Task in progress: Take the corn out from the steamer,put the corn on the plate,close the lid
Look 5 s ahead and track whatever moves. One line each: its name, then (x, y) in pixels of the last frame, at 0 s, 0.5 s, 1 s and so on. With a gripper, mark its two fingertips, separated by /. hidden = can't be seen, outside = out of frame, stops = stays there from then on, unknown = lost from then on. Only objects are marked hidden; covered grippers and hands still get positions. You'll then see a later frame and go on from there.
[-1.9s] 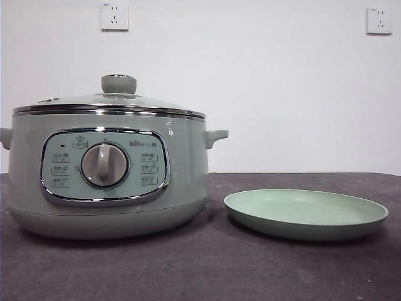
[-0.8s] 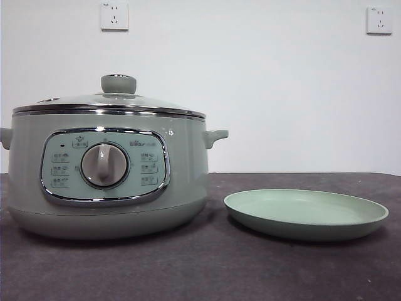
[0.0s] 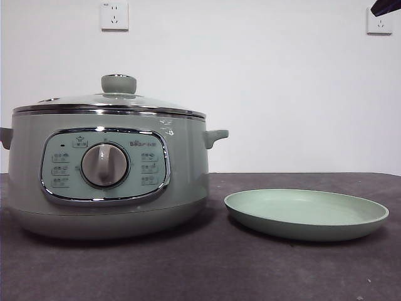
glass steamer lid with knob: (109, 102) (109, 102) (109, 102) (109, 102) (109, 102) (101, 88) hidden hidden hidden hidden hidden
left gripper: outside (2, 23)/(22, 5) (49, 34)/(81, 7) (91, 64)/(128, 43) (103, 88)/(140, 81) (95, 73)/(129, 70) outside outside outside outside outside
right gripper: (372, 10)/(375, 15) (360, 0)/(385, 27) (360, 0)/(389, 32) (360, 1)/(390, 33) (360, 1)/(390, 33) (345, 0)/(369, 30) (243, 18)/(277, 51) (142, 61)/(190, 88) (103, 125)/(157, 137) (102, 167)/(143, 171) (116, 141)/(139, 137)

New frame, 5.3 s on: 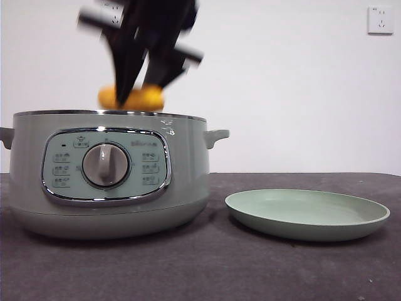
glass steamer lid with knob: hidden hidden (54, 6) (63, 13) (64, 12) (65, 11) (69, 12) (84, 35) (100, 78) (107, 99) (110, 102)
yellow corn cob: (131, 100) (222, 49) (312, 57) (339, 132) (319, 187) (309, 200) (310, 206) stops
left gripper: outside outside outside outside outside outside outside outside (94, 65)/(128, 62) (103, 89)/(137, 87) (105, 81)/(141, 75)
right gripper: (120, 105)/(144, 97) (211, 54)/(234, 43) (299, 65)/(317, 52) (325, 144)/(340, 130) (304, 196)/(323, 184) (290, 207)/(323, 197) (286, 191)/(334, 187) (293, 131)/(343, 135) (312, 93)/(363, 99) (329, 96)/(381, 98) (330, 96)/(383, 99)

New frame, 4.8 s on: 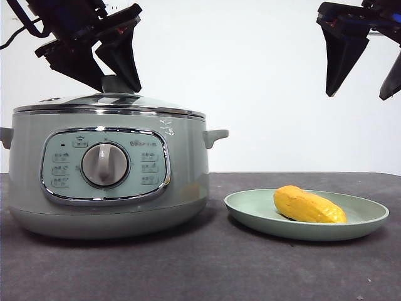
left gripper: (105, 92)/(138, 90) (105, 72)/(143, 63) outside outside outside outside outside outside outside outside outside
right gripper: (330, 96)/(382, 98) (332, 92)/(377, 95) (335, 73)/(353, 76) outside outside outside outside outside outside outside outside

